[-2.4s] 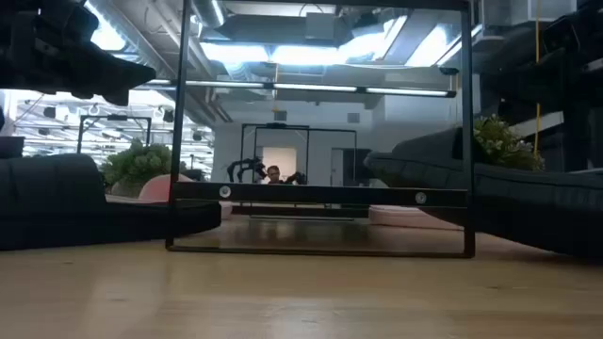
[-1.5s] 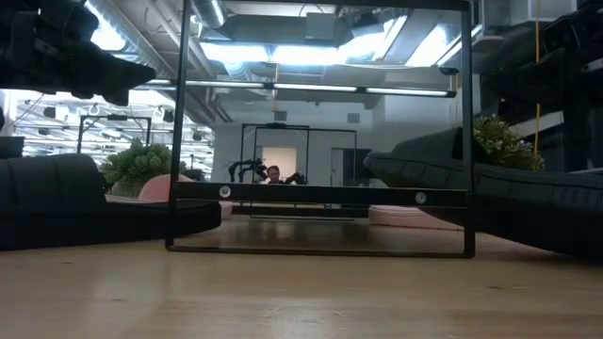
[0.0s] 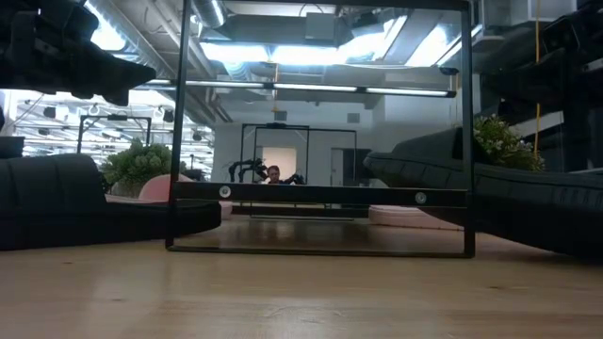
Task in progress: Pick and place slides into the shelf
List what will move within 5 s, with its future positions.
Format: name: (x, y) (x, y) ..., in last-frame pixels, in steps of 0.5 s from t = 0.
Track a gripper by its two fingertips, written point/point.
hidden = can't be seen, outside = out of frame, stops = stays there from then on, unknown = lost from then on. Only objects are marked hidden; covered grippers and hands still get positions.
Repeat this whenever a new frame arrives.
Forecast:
robot's left gripper: (154, 77)/(154, 77) (154, 77)/(154, 77) (154, 77)/(154, 77) (154, 77)/(154, 77) (155, 76)/(155, 76) (155, 76)/(155, 76) (154, 75)/(154, 75) (139, 64)/(139, 64) (165, 126)/(165, 126) (185, 94)/(185, 94) (182, 126)/(182, 126)
robot's right gripper: (487, 88)/(485, 89) (487, 88)/(485, 89) (487, 88)/(485, 89) (487, 88)/(485, 89) (487, 85)/(485, 86) (487, 84)/(485, 85) (487, 88)/(485, 89) (487, 88)/(485, 89) (477, 93)/(476, 94) stops

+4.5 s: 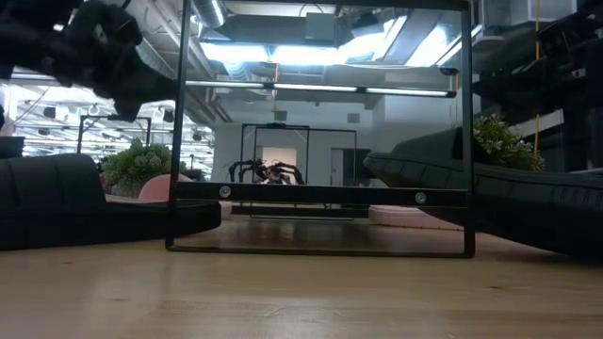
pink slide sandal: (166, 202) (166, 202) (166, 202) (166, 202) (166, 202) (166, 202) (165, 202) (163, 202) (162, 202) (168, 184) (180, 153)
robot's left gripper: (185, 94)/(185, 94) (182, 126)/(182, 126) (178, 158)/(178, 158) (177, 167)/(177, 167) (176, 175)/(183, 173) (178, 179)/(187, 176) (182, 198)/(192, 195) (188, 199)/(198, 196) (193, 194)/(194, 194) (201, 174)/(201, 174) (205, 135)/(205, 135)

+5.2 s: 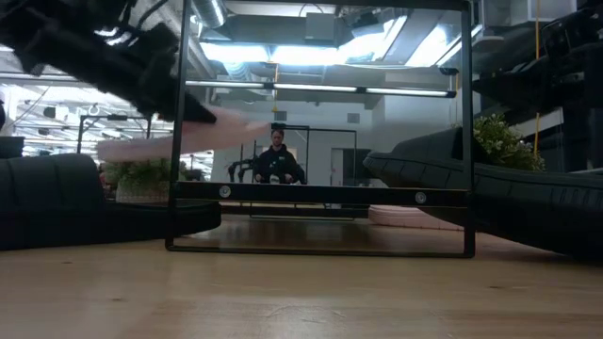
pink slide sandal: (186, 137) (221, 135) (257, 132) (292, 130) (298, 133) (309, 153) (310, 159) (310, 164) (309, 168) (309, 171) (314, 176)
robot's left gripper: (217, 117)/(217, 117) (236, 97)/(236, 97) (264, 98)/(264, 98) (303, 114)/(302, 113) (306, 119)/(306, 119) (321, 135)/(321, 135) (322, 133)/(322, 133) (323, 152)/(323, 152) (321, 160)/(321, 160) (321, 161)/(321, 161) (322, 173)/(322, 173)

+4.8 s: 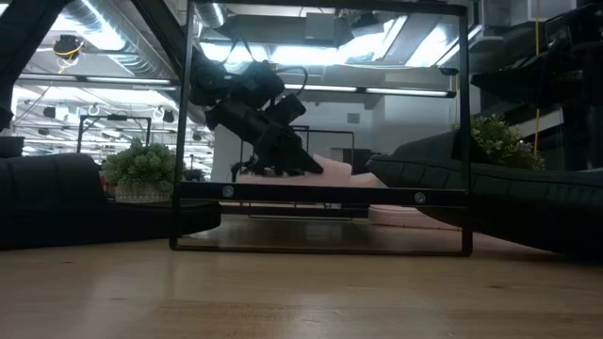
robot's left gripper: (321, 170)/(321, 170) (322, 175)/(321, 175) (322, 175)/(322, 175) (322, 176)/(322, 177) (322, 176)/(322, 176) (323, 175)/(323, 176) (323, 176)/(323, 181) (319, 173)/(319, 177) (301, 175)/(301, 179) (283, 125)/(283, 126) (234, 113)/(234, 113)

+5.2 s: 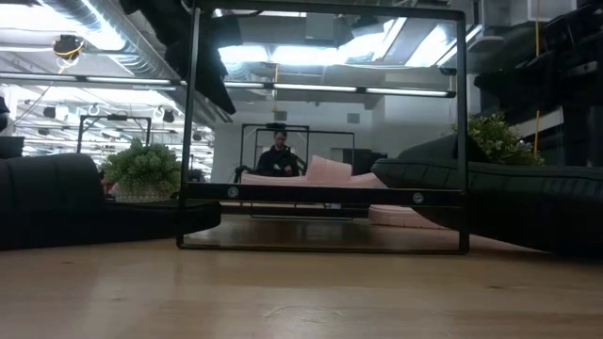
robot's left gripper: (231, 114)/(231, 114) (218, 120)/(218, 120) (207, 100)/(207, 100) (206, 102)/(206, 102) (206, 103)/(206, 103) (205, 105)/(205, 105) stops
robot's right gripper: (478, 87)/(477, 88) (479, 92)/(478, 93) (485, 76)/(485, 76) (477, 103)/(477, 103) (502, 121)/(502, 121) (507, 151)/(507, 151) (507, 176)/(509, 178) (509, 181)/(518, 188) (508, 194)/(518, 200) (508, 202)/(519, 206) (500, 207)/(511, 210)

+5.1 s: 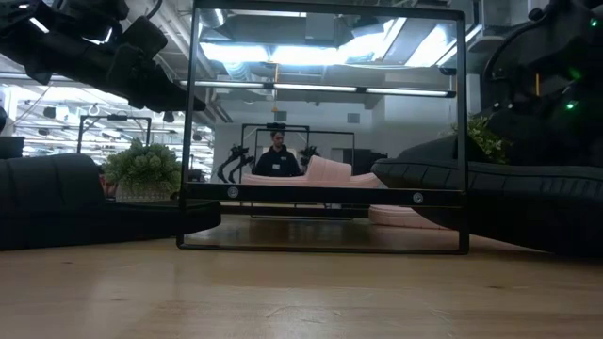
pink slide sandal: (439, 209) (438, 209) (435, 209) (439, 205) (446, 199) (446, 179) (441, 148) (437, 118) (409, 117) (376, 124) (342, 131)
robot's right gripper: (497, 207)/(509, 211) (488, 212)/(501, 214) (479, 216)/(491, 217) (478, 226)/(479, 226) (475, 214)/(476, 214) (476, 192)/(476, 192) (480, 153)/(480, 153) (458, 117)/(458, 117) (425, 87)/(425, 87) (406, 83)/(406, 83) (385, 131)/(385, 131)

